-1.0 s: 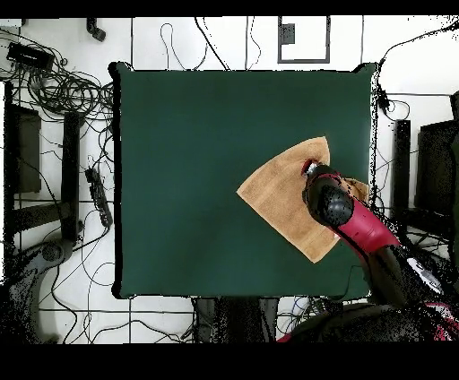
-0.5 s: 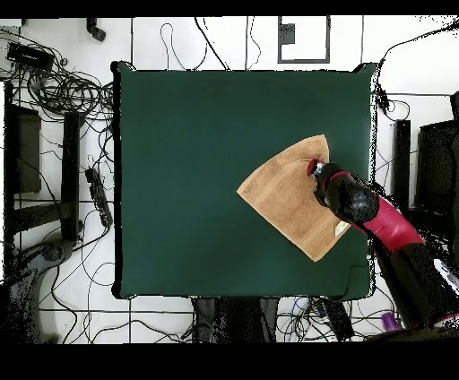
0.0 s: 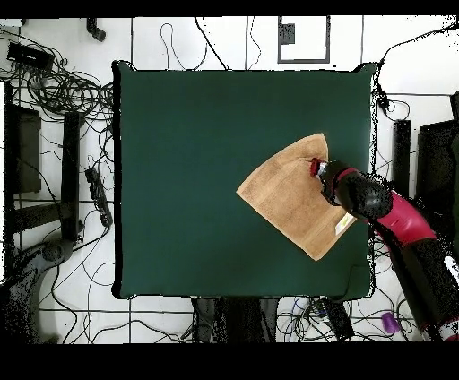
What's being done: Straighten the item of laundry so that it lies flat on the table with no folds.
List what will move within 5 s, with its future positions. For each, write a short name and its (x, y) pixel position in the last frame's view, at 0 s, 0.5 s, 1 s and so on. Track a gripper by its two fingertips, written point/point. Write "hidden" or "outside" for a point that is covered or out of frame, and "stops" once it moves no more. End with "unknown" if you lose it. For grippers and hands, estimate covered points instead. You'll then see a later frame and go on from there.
tan towel: (306, 195) (303, 191) (296, 188) (297, 187) (297, 185) (296, 184) (295, 183) (293, 185) (292, 184) stops
gripper: (317, 158)/(317, 158) (310, 155)/(310, 155) (298, 150)/(298, 150) (298, 147)/(298, 147) (301, 144)/(301, 144) (296, 139)/(296, 139) (290, 135)/(290, 135) (272, 147)/(272, 147) (268, 145)/(268, 145) (257, 142)/(268, 140) (257, 140)/(269, 137)

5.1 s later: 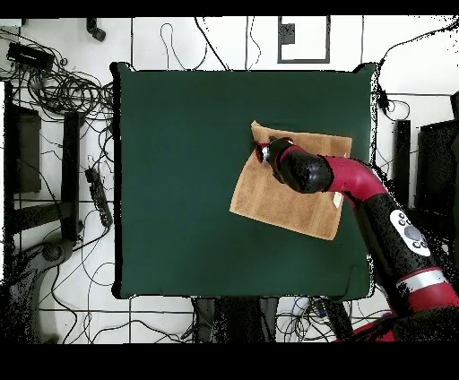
gripper: (257, 140)/(269, 137) (272, 144)/(284, 140) (319, 153)/(333, 151) (400, 179)/(415, 181) (449, 222)/outside (436, 232)/(451, 237) (415, 227)/(429, 232) (402, 220)/(416, 226) (393, 214)/(407, 220) (391, 208)/(404, 216) (381, 204)/(392, 214)

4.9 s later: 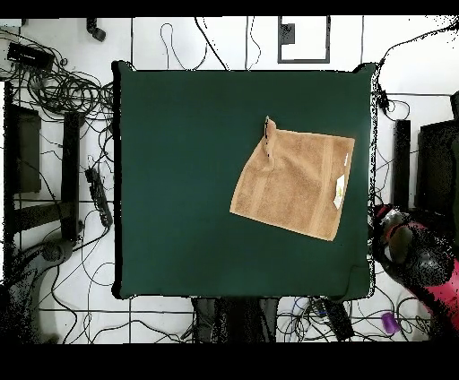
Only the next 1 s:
gripper: (381, 204)/(392, 214) (376, 197)/(384, 208) (369, 187)/(376, 200)

